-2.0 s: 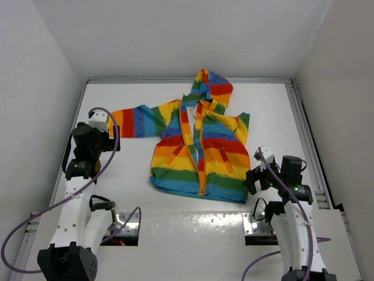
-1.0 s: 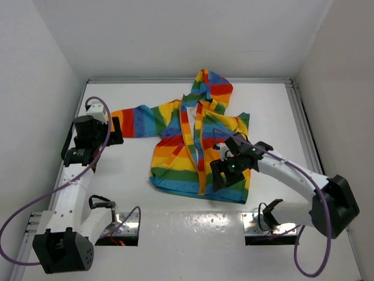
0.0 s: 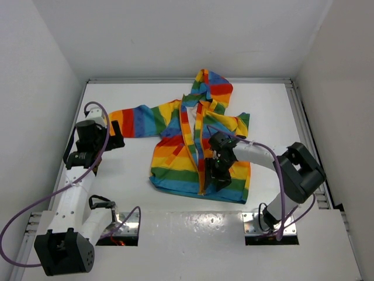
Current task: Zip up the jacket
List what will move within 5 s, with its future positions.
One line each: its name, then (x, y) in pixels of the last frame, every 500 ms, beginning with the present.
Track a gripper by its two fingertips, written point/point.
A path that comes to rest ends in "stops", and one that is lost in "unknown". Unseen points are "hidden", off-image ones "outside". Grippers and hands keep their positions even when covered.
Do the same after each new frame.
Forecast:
robot's left gripper: (101, 140)/(122, 136) (101, 141)/(122, 137) (101, 141)/(122, 137) (101, 140)/(122, 137) (102, 141)/(123, 138) (116, 138)/(136, 141) (159, 159)/(171, 170) (187, 176)/(193, 193) (197, 179)/(203, 194) (196, 182)/(200, 193) (181, 167)/(181, 167)
robot's right gripper: (205, 189)/(216, 190) (203, 188)/(213, 189) (205, 188)/(211, 189) (204, 192)/(211, 192) (207, 192)/(208, 192) (206, 174)/(207, 174) (220, 182)/(221, 182) (222, 184)/(223, 185) stops

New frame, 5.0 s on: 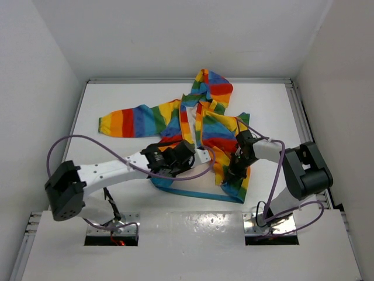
robot's left gripper: (179, 165)/(179, 165) (136, 150)/(136, 150) (137, 172)/(137, 172) (165, 152)/(159, 169) (146, 146)/(152, 164) (116, 143)/(125, 151) (126, 159)/(131, 162) (131, 177)/(135, 177) (132, 183)/(136, 182) (135, 179)/(138, 178) (133, 177)/(138, 176)
robot's right gripper: (224, 183)/(225, 183) (230, 178)/(231, 178) (235, 173)/(235, 173) (234, 173)/(235, 173) (231, 173)/(232, 173) (225, 175)/(225, 175) stops

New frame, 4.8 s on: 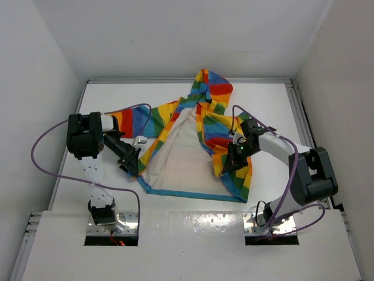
robot's left gripper: (135, 177)/(138, 176) (125, 176)/(130, 176) (125, 171)/(129, 172) (130, 174)/(135, 173) (133, 175)/(138, 175) (135, 176)/(140, 175) (136, 180)/(140, 178) (137, 182)/(140, 181) (137, 181)/(139, 180) (136, 179)/(139, 178) (134, 179)/(137, 177)

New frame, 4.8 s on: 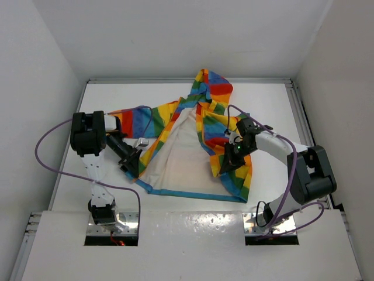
rainbow striped jacket: (188, 143) (188, 142) (189, 141) (191, 140) (195, 137) stops
robot's left gripper: (135, 179)/(138, 177) (133, 179)/(135, 178) (136, 173)/(136, 173) (166, 152)/(166, 152) (183, 144)/(183, 144) (197, 148)/(197, 148) (200, 147)/(200, 147) (200, 147)/(200, 147) (201, 146)/(201, 146) (201, 145)/(201, 145) (196, 127)/(196, 127)
robot's right gripper: (221, 173)/(221, 173) (221, 173)/(221, 173) (220, 170)/(221, 170) (214, 167)/(214, 167) (209, 163)/(209, 163) (208, 161)/(208, 161) (207, 155)/(207, 155) (206, 154)/(206, 153) (206, 153)/(206, 153) (208, 151)/(208, 151) (207, 141)/(207, 141)

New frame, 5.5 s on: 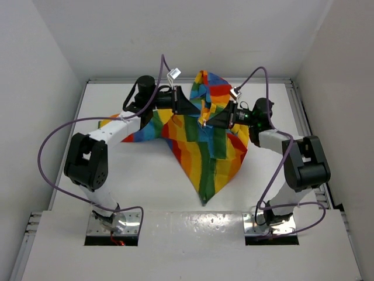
robot's left gripper: (200, 111)/(200, 111) (195, 111)/(195, 111) (197, 118)/(197, 118) (199, 120)/(199, 120) (201, 118)/(201, 118) (200, 114)/(200, 114) (200, 114)/(200, 114) (200, 114)/(200, 114) (200, 116)/(200, 116) (201, 118)/(201, 118) (202, 123)/(202, 123)

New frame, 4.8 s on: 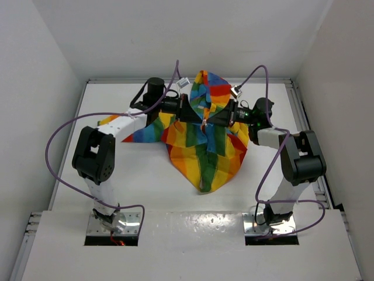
robot's left gripper: (202, 122)/(202, 122) (202, 125)/(202, 125) (202, 127)/(203, 128) (202, 125)/(204, 125) (204, 124)/(205, 124) (205, 123)/(205, 123) (204, 128)/(204, 128) (204, 137)/(204, 137) (200, 149)/(200, 149) (196, 158)/(196, 158) (197, 156)/(197, 156)
robot's right gripper: (208, 119)/(208, 119) (208, 118)/(208, 119) (210, 119)/(210, 119) (210, 120)/(210, 120) (209, 120)/(209, 120) (209, 120)/(209, 120) (209, 122)/(209, 122) (223, 120)/(223, 121) (224, 147)/(230, 134) (215, 155)/(217, 147) (203, 160)/(204, 151)

